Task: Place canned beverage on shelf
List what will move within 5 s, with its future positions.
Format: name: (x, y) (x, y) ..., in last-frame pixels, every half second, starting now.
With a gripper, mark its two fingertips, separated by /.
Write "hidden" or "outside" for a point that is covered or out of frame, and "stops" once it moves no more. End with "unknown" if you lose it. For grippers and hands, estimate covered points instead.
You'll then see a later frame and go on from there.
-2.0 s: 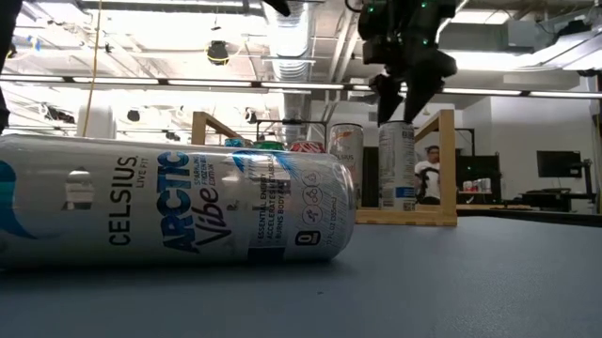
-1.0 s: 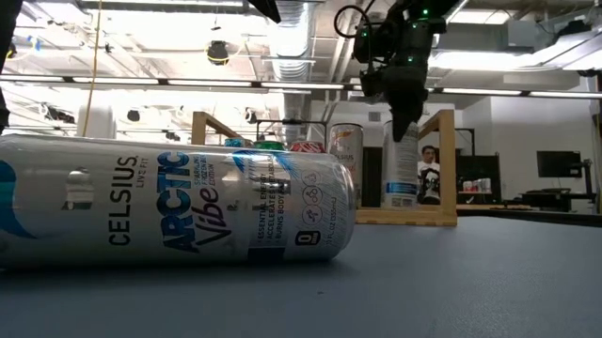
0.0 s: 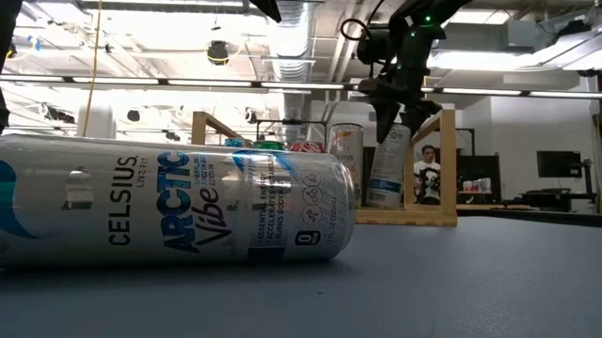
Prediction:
robot's right gripper: (388, 143)/(406, 146) (383, 142)/(404, 146) (383, 120)/(389, 124) (410, 105)/(382, 107) (413, 129)/(383, 126) (407, 140)/(376, 135) (403, 140)/(383, 137) (395, 137)/(386, 137) (382, 136)/(392, 137) (389, 137)/(400, 136) (377, 137)/(389, 135)

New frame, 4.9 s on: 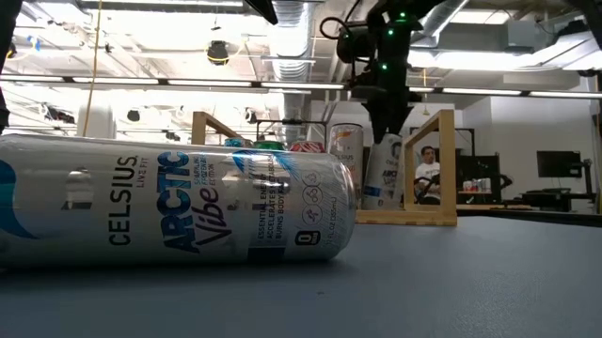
robot's right gripper: (379, 141)/(391, 139) (387, 137)/(399, 135) (382, 142)/(394, 141) (378, 142)/(391, 144) (381, 126)/(379, 128) (389, 124)/(377, 125) (391, 98)/(379, 98) (381, 96)/(369, 89) (368, 89)/(359, 78) (364, 79)/(363, 62) (375, 87)/(360, 89)

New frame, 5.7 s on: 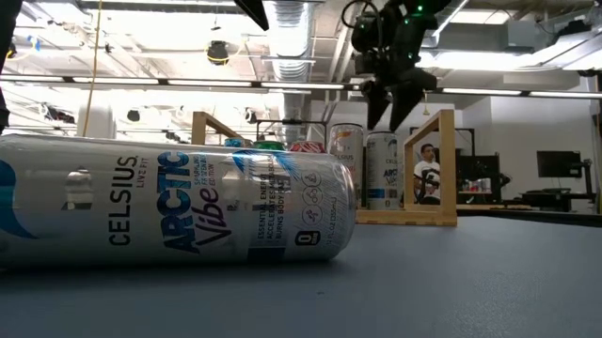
robot's right gripper: (389, 128)/(369, 127) (388, 144)/(369, 139) (382, 131)/(366, 126) (377, 132)/(367, 132) (375, 146)/(366, 146) (377, 148)/(372, 147) (381, 150)/(376, 148) (377, 148)/(370, 147) stops

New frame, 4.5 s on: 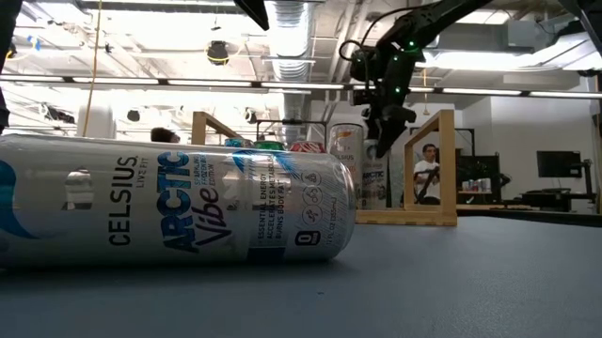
robot's left gripper: (272, 17)/(271, 10) (272, 17)/(271, 10) (272, 17)/(271, 10) (273, 16)/(270, 7) outside outside outside outside outside outside outside
robot's right gripper: (377, 155)/(368, 151) (377, 151)/(369, 148) (368, 139)/(362, 135) (378, 70)/(373, 72) outside outside outside outside outside outside outside

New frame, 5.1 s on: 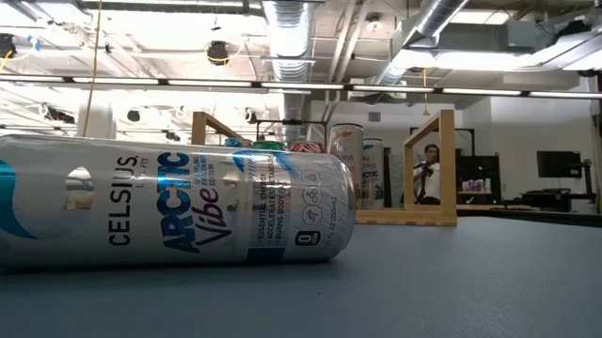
white and blue Celsius can: (167, 202) (167, 202) (167, 202) (167, 202) (167, 202) (168, 202) (175, 201) (186, 201) (191, 200) stops
white and blue Celsius can: hidden hidden hidden hidden hidden hidden (98, 43) (273, 54) (326, 81) (351, 88) (376, 94)
robot's left gripper: outside outside outside outside outside outside outside (278, 12)/outside (327, 52)/(330, 38) (363, 44)/(372, 39) (365, 64)/(370, 63)
robot's right gripper: outside outside outside outside outside outside outside outside outside outside/(460, 1) (443, 9)/(449, 20)

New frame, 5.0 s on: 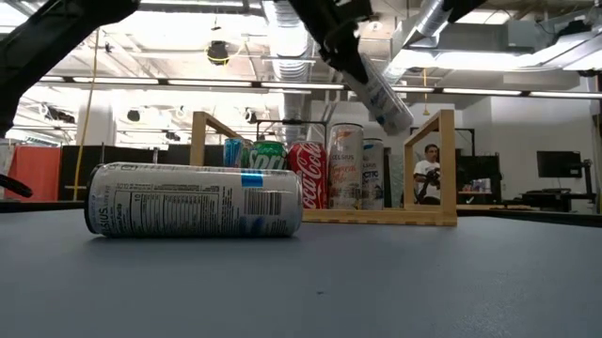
white and blue Celsius can: (376, 94) (381, 102) (386, 111) (356, 150) (328, 163) stops
robot's left gripper: (365, 64)/(370, 63) (372, 81)/(371, 85) (379, 77)/(374, 81) (353, 111)/(346, 106) (328, 128)/(314, 122) (345, 125)/(324, 125) (342, 99)/(324, 97) (270, 32)/(261, 27) outside outside outside
robot's right gripper: (443, 9)/(449, 20) (427, 28)/(435, 35) (427, 36)/(433, 44) (421, 33)/(425, 43) (410, 24)/(418, 38) (411, 23)/(419, 38) (413, 20)/(418, 37) (378, 5)/(380, 26) (326, 41)/(329, 55) (347, 45)/(352, 61) (326, 77)/(330, 90)

